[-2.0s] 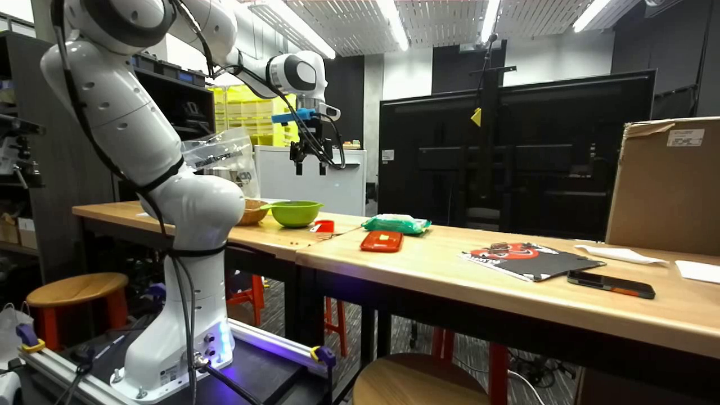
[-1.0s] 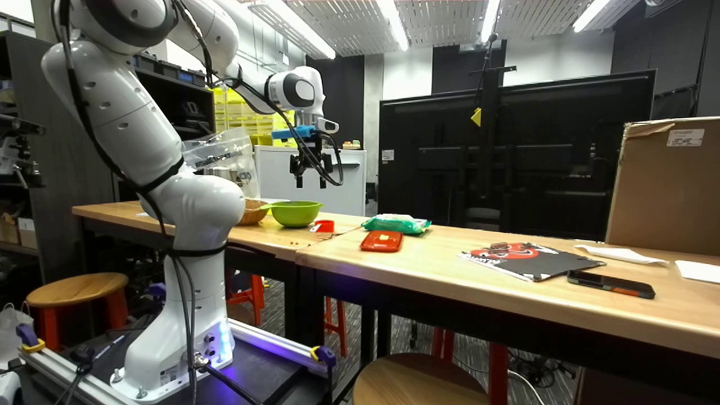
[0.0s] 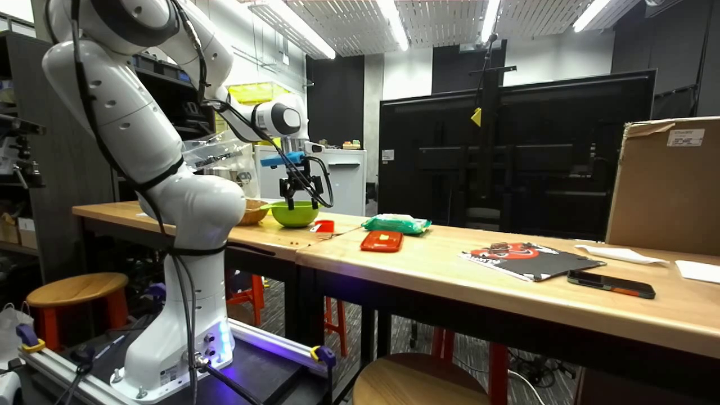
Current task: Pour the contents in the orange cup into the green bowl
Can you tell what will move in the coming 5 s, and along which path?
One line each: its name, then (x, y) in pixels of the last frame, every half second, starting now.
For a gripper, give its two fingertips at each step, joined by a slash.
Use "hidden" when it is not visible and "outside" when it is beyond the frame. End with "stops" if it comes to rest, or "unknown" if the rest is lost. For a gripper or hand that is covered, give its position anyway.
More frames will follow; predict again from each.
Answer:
gripper: (315, 209)/(293, 210) (319, 211)/(299, 211) (318, 218)/(298, 215) (317, 224)/(295, 222) (317, 227)/(294, 225) (319, 227)/(295, 226) (321, 225)/(298, 224) (324, 223)/(301, 222) (323, 225)/(300, 223) stops

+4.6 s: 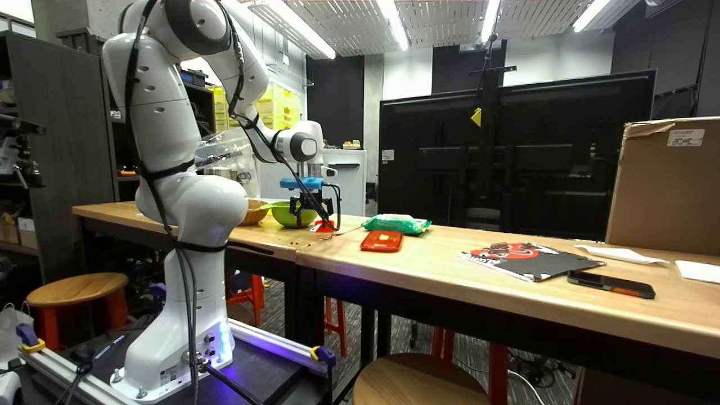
orange measuring cup: (324, 226) (324, 226) (324, 226) (324, 226) (324, 226) (324, 226) (325, 226) (326, 226) (327, 220) (328, 213) (322, 205)
gripper: (323, 228)/(301, 226) (324, 229)/(301, 227) (325, 228)/(302, 226) (326, 228)/(304, 226) (325, 229)/(308, 228) (320, 230)/(316, 230) (320, 230)/(316, 230) (321, 229)/(317, 229) (323, 225)/(319, 225) (323, 218)/(319, 218) (320, 203)/(317, 203)

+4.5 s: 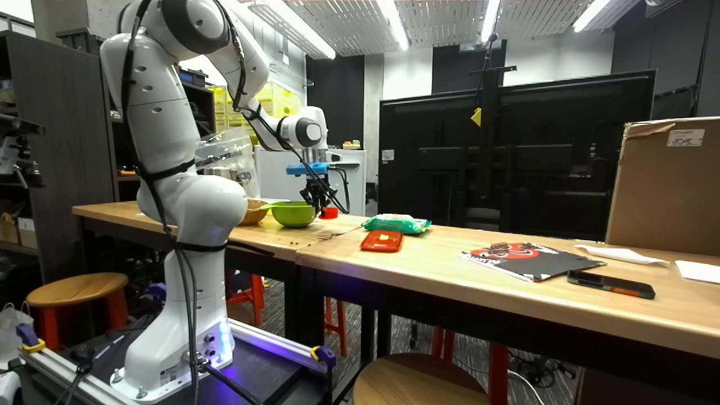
orange measuring cup: (328, 213) (322, 205) (316, 197) (310, 191) (309, 195) (312, 193) (309, 197) stops
gripper: (323, 217)/(319, 217) (320, 202)/(316, 202) (313, 192)/(309, 193) (305, 193)/(302, 194) (304, 198)/(301, 199) (306, 194)/(303, 196) (303, 198)/(301, 201) (301, 199)/(298, 201) (303, 193)/(301, 196) stops

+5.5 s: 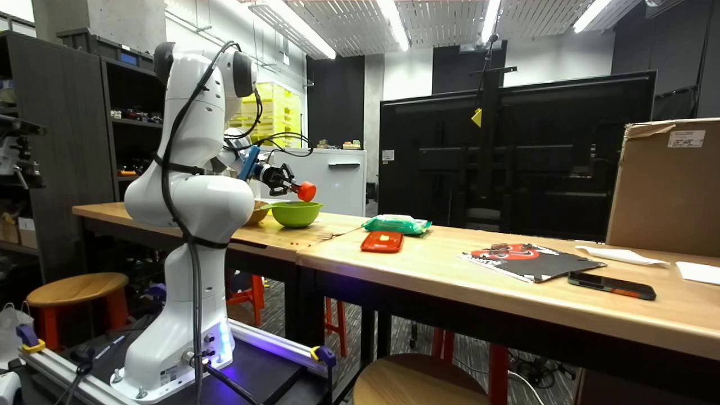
orange measuring cup: (305, 191) (303, 190) (303, 188) (303, 186) (301, 187) (299, 187) (300, 184) (300, 180) stops
gripper: (299, 188)/(298, 191) (298, 185)/(296, 188) (297, 183)/(296, 187) (296, 181)/(295, 185) (295, 182)/(293, 185) (292, 182)/(291, 186) (292, 178)/(292, 182) (293, 174)/(292, 178) stops

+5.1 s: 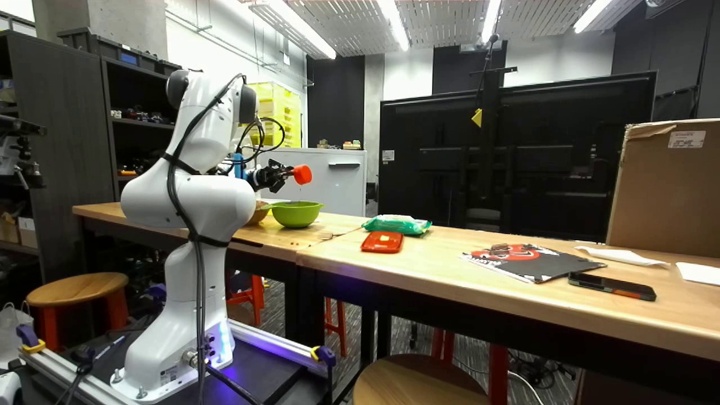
orange measuring cup: (302, 174) (302, 172) (302, 171) (302, 170) (295, 174) (286, 180) (291, 177) (316, 161) (323, 167) (326, 175) (314, 188)
gripper: (292, 169)/(292, 172) (292, 167)/(293, 170) (292, 166)/(293, 170) (294, 164)/(294, 168) (293, 164)/(293, 168) (275, 174)/(275, 177) (278, 173)/(278, 177) (306, 153)/(306, 157) (322, 158)/(320, 162) (314, 174)/(312, 176) (303, 189)/(300, 190)

